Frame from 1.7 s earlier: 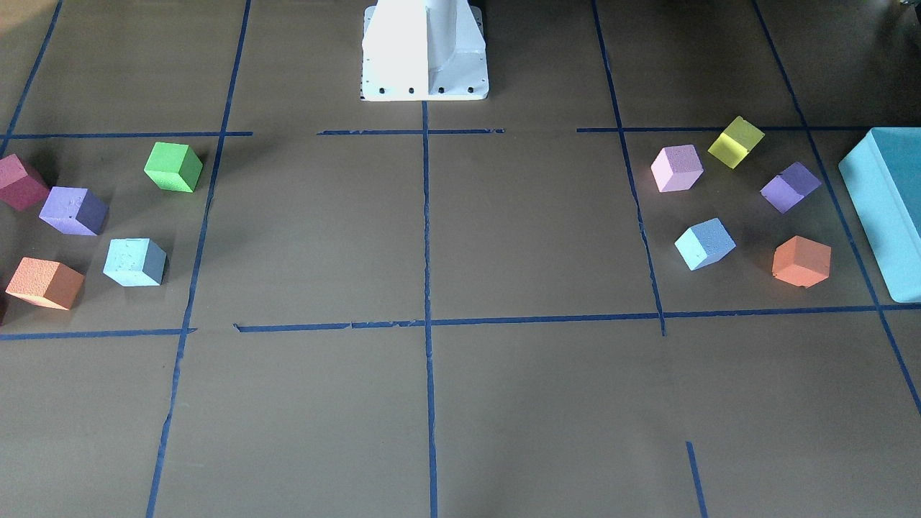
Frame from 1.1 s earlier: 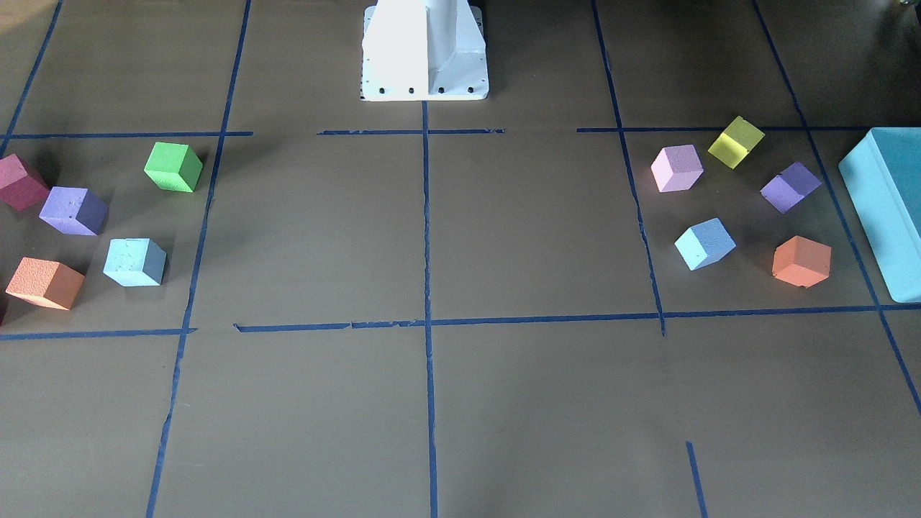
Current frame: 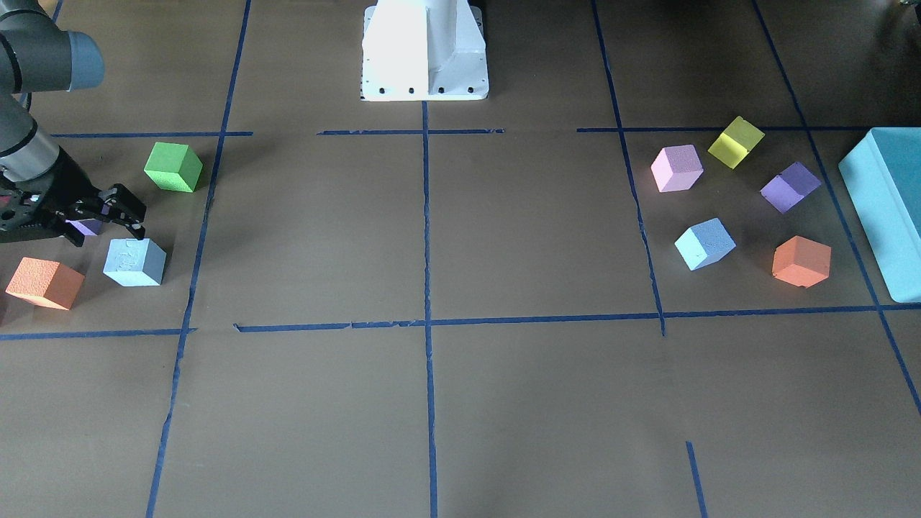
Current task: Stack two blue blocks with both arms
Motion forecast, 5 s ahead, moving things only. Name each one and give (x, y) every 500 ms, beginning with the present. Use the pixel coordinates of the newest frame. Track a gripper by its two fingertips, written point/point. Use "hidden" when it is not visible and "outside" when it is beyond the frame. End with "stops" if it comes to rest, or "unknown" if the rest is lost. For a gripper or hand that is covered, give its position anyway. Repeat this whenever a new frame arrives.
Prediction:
light blue block: (135, 262) (135, 262) (137, 262) (181, 266) (249, 269) (326, 266) (403, 264) (432, 263) stops
robot's left gripper: outside outside outside outside outside outside outside outside outside (831, 204)/(782, 197) (774, 217)/(727, 221)
robot's right gripper: (151, 241)/(95, 247) (160, 245)/(105, 250) (166, 262)/(122, 266) (211, 269)/(176, 274) (377, 266)/(343, 269) (452, 264)/(420, 264) (459, 265)/(410, 264) (422, 276)/(363, 279) (180, 292)/(112, 311) outside outside

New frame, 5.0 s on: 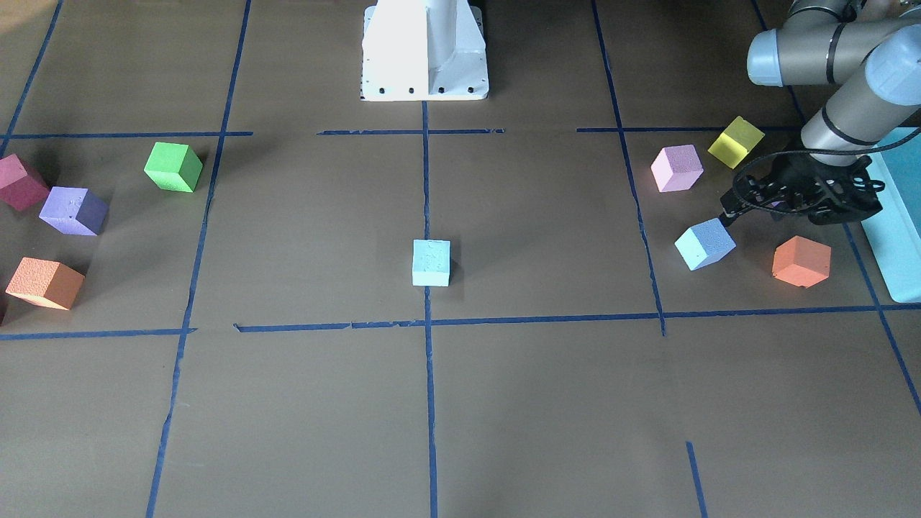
light blue block: (705, 243) (705, 243) (705, 243) (698, 245) (666, 251) (545, 249) (432, 246) stops
robot's left gripper: (775, 217)/(728, 221) (746, 233)/(699, 241) (733, 237)/(688, 245) (715, 244)/(684, 248) (635, 253)/(605, 252) (511, 244)/(478, 239) (448, 242)/(416, 238) (452, 248)/(421, 243) (462, 252)/(408, 246) (536, 259)/(477, 248) (792, 279)/(731, 256)

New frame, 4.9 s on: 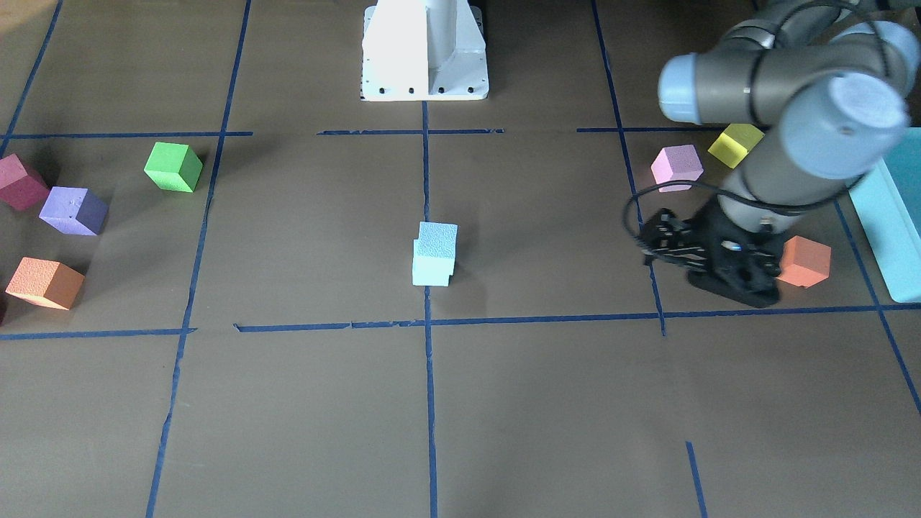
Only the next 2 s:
robot's left gripper: (707, 281)/(647, 260) outside/(900, 213) outside outside outside

